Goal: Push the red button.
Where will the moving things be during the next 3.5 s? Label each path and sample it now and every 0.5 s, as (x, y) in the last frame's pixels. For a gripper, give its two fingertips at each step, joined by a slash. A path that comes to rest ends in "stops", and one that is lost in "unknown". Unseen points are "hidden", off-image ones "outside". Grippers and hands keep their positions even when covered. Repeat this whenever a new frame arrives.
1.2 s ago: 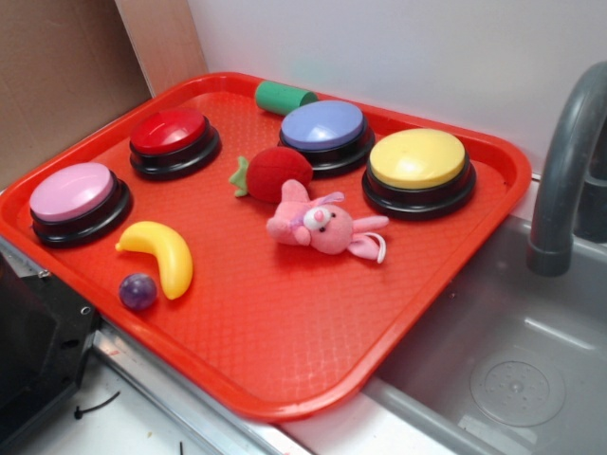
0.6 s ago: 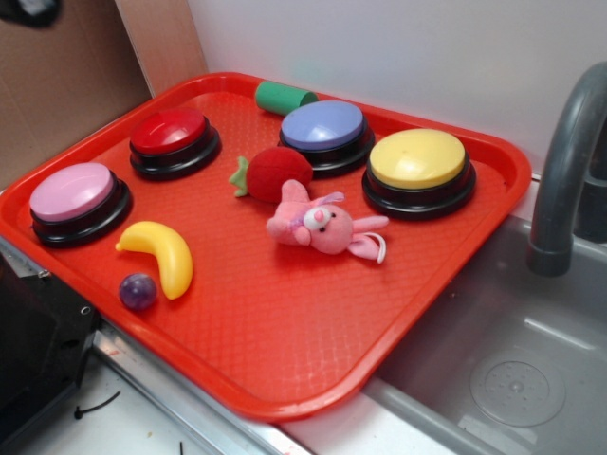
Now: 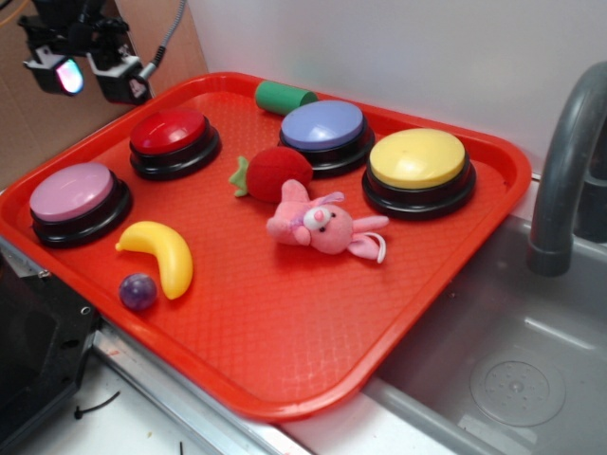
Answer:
robot's right gripper: (77, 96)/(132, 102) (118, 120)/(164, 130) (120, 124)/(166, 138) (108, 86)/(157, 96) (103, 68)/(153, 77) (97, 55)/(147, 62) (97, 38)/(149, 45) (99, 32)/(152, 39)

